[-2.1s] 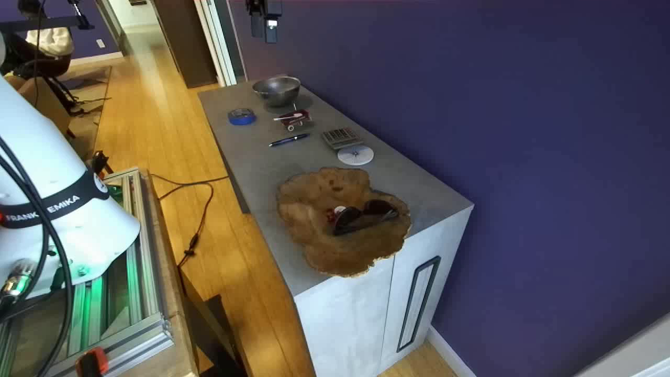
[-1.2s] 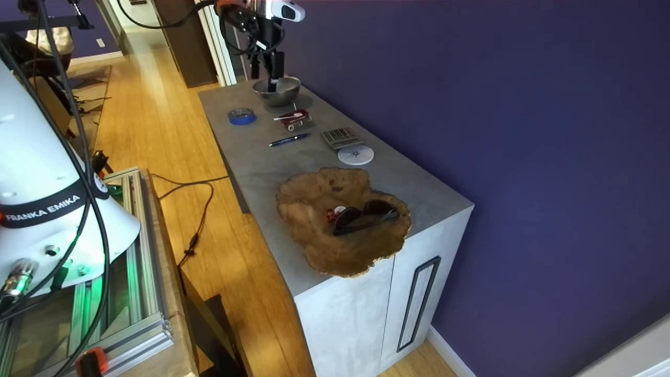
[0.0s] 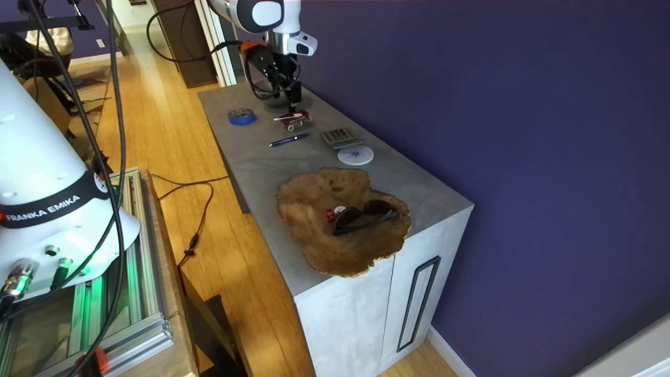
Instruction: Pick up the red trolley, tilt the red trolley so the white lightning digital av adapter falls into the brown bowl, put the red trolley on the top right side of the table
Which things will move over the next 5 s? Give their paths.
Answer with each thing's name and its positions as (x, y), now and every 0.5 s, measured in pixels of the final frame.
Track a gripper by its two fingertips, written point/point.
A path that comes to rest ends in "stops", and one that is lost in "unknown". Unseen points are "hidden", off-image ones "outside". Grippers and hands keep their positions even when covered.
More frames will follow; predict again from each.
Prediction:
red toy trolley: (295, 119) (295, 119) (295, 119) (295, 117) (286, 108) (281, 103) (288, 109) (289, 116) (290, 118) (313, 135) (301, 130)
white lightning av adapter: (290, 116) (290, 117) (290, 117) (290, 115) (280, 105) (270, 99) (275, 104) (273, 110) (272, 112) (296, 132) (286, 131)
gripper: (292, 112)/(278, 99) (298, 121)/(286, 109) (301, 126)/(294, 119) (298, 123)/(297, 123) (289, 110)/(288, 109) (276, 101)/(276, 101) (288, 111)/(288, 111) (288, 115)/(289, 116) (285, 115)/(286, 115) (308, 131)/(309, 132) (295, 121)/(296, 123)

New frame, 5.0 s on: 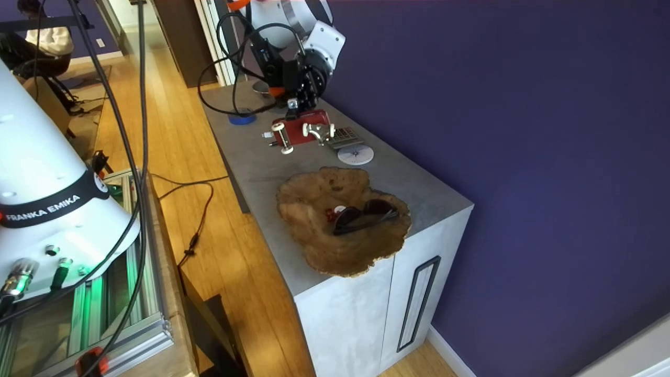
red toy trolley: (301, 130) (315, 102) (316, 99) (311, 103) (305, 108) (302, 112) (302, 113) (326, 118) (341, 128) (363, 132) (399, 136)
white lightning av adapter: (286, 131) (330, 191) (344, 199) stops
gripper: (295, 121)/(296, 123) (305, 85)/(306, 88) (315, 91)/(315, 93) (280, 75)/(281, 77) (296, 103)/(296, 104) (294, 104)/(295, 105) (296, 108)/(297, 109) (315, 113)/(316, 114) (336, 127)/(337, 127) (347, 129)/(348, 128) (389, 132)/(390, 132)

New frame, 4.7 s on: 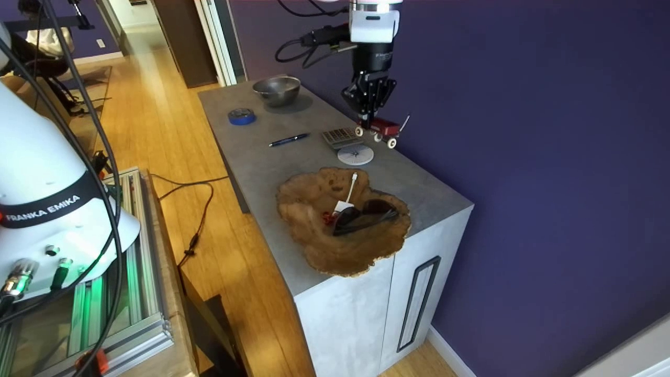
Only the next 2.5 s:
red toy trolley: (379, 130) (415, 142) (415, 172) (404, 183) (399, 186) (398, 185)
gripper: (366, 129)/(368, 128) (402, 141)/(403, 140) (402, 169)/(404, 168) (397, 176)/(407, 172) (390, 153)/(418, 140) (343, 142)/(374, 125)

